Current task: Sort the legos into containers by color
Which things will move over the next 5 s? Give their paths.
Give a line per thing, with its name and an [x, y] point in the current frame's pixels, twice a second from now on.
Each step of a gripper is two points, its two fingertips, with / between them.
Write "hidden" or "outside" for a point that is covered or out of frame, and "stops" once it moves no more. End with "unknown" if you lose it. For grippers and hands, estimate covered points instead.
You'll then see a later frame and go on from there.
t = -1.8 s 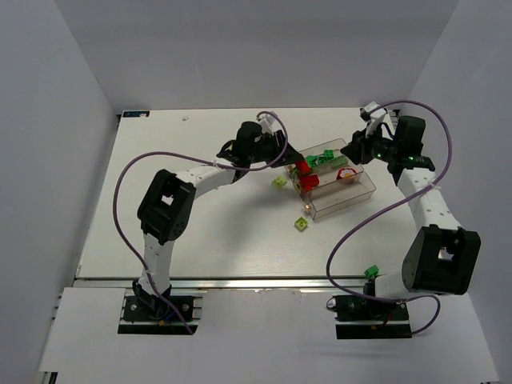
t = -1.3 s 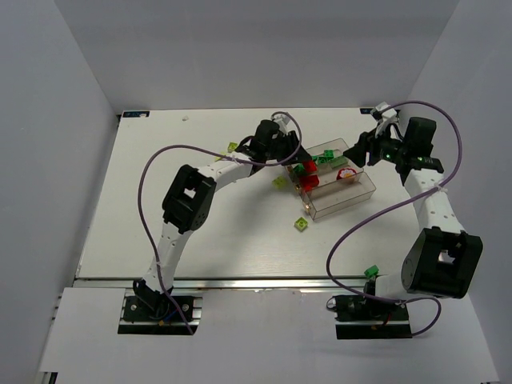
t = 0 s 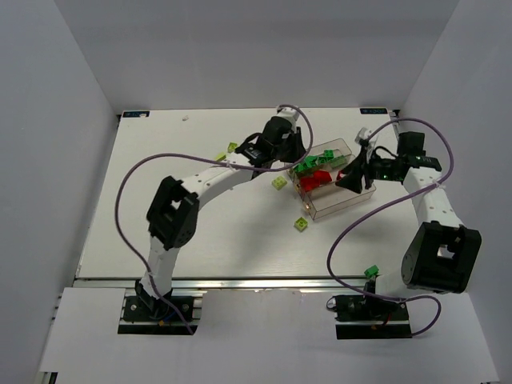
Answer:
square lime lego brick: [301, 224] [301, 224] [301, 224] hidden hidden [287, 204] [312, 188] hidden hidden [327, 197] [327, 197]
robot's left gripper: [299, 151]/[304, 151] [223, 165]/[248, 160] [198, 191]/[221, 181] [195, 196]/[217, 185] [196, 197]/[219, 186] [205, 199]/[227, 189] [214, 202]/[236, 193] [226, 200]/[249, 194] [243, 192]/[265, 195] [261, 178]/[279, 188] [270, 178]/[286, 189]
robot's right gripper: [335, 183]/[340, 172] [303, 228]/[299, 206] [307, 229]/[295, 211] [306, 231]/[293, 217] [304, 228]/[298, 221] [289, 217]/[285, 208] [315, 188]/[318, 180] [321, 196]/[327, 191] [320, 199]/[330, 190] [318, 193]/[329, 184] [321, 187]/[332, 178]

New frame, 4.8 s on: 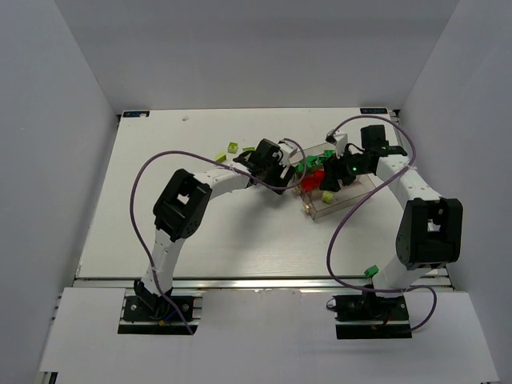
wide lime lego brick: hidden hidden hidden [306, 178] [311, 187] [320, 203] stops
robot's left gripper: [268, 176]/[285, 188] [272, 179]/[283, 187] [267, 182]/[274, 187] [282, 175]/[289, 180] [316, 183]/[323, 187] [317, 190]/[327, 195] [314, 186]/[324, 191] [244, 160]/[264, 159] [210, 155]/[231, 159] [206, 157]/[225, 164] [217, 158]/[225, 160]
robot's right gripper: [320, 187]/[331, 178] [320, 187]/[331, 178] [319, 187]/[329, 177] [327, 170]/[327, 170] [336, 163]/[336, 163] [342, 163]/[343, 163] [339, 165]/[344, 162] [333, 173]/[342, 166] [328, 178]/[336, 171] stops

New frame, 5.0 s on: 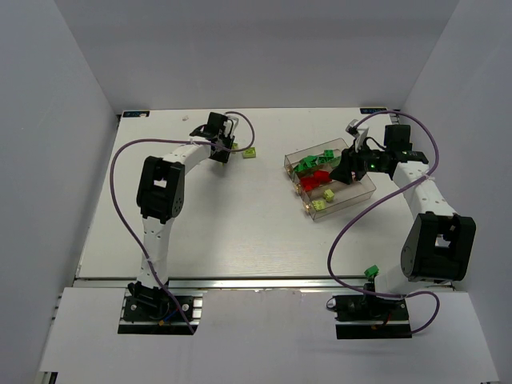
narrow lime lego brick: hidden [231, 170] [289, 180] [317, 192] [329, 193] [334, 193] [334, 193] hidden hidden hidden hidden
robot's left gripper: [218, 158]/[224, 160] [229, 168]/[234, 169] [296, 178]/[300, 180] [318, 186]/[322, 188] [318, 186]/[328, 192] [302, 186]/[306, 188] [230, 169]/[246, 170] [199, 185]/[223, 181] [191, 193]/[215, 186] [187, 195]/[211, 187] [187, 196]/[211, 188]
robot's right gripper: [329, 175]/[336, 168] [331, 172]/[333, 170] [333, 167]/[333, 167] [335, 166]/[335, 166] [333, 169]/[337, 167] [330, 168]/[338, 162] [286, 162]/[291, 143] [268, 162]/[267, 141] [254, 160]/[257, 140] [248, 159]/[251, 144] [248, 161]/[249, 153]

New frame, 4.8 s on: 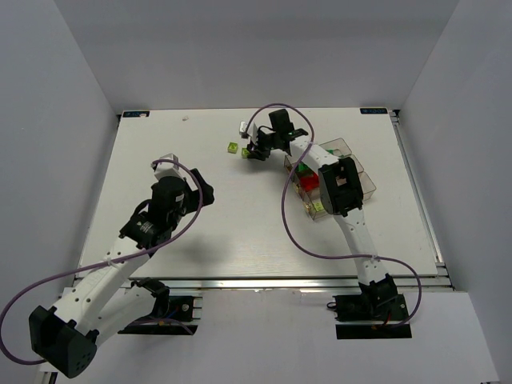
rectangular lime lego brick: [248, 153] [248, 152] [276, 145] [322, 187] [324, 188] [326, 200] stops
small lime lego brick: [233, 147] [233, 147] [233, 147] [233, 147] [233, 147] hidden hidden hidden hidden [266, 154] [300, 180]
robot's left gripper: [186, 195]/[211, 188] [188, 195]/[213, 187] [199, 187]/[223, 181] [202, 173]/[225, 169] [209, 163]/[231, 159] [214, 151]/[236, 150] [221, 151]/[240, 151] [229, 145]/[240, 146] [230, 148]/[238, 149] [261, 154]/[268, 155] [313, 186]/[319, 189]
robot's right gripper: [248, 157]/[249, 149] [248, 156]/[248, 148] [290, 147]/[293, 139] [324, 192]/[328, 185] [325, 194]/[329, 186] [323, 197]/[332, 178] [322, 178]/[334, 161] [320, 178]/[332, 162] [320, 177]/[332, 162] [333, 157]/[333, 157] [341, 156]/[341, 156]

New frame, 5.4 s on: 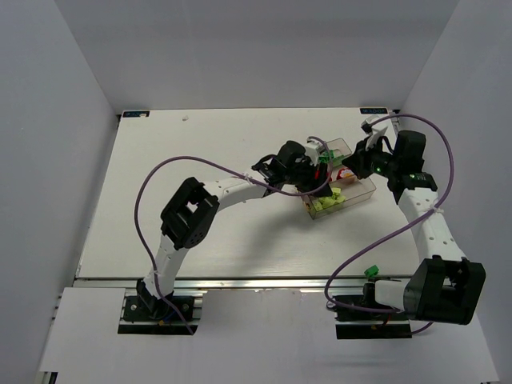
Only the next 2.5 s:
robot's left gripper: [321, 188]/[332, 194] [305, 183]/[324, 191] [252, 164]/[276, 169] [221, 163]/[246, 165] [217, 170]/[241, 170] [213, 170]/[237, 170]
robot's right gripper: [343, 160]/[343, 160] [335, 166]/[354, 155] [335, 164]/[355, 154] [350, 164]/[375, 158] [358, 170]/[385, 166] [357, 173]/[383, 169]

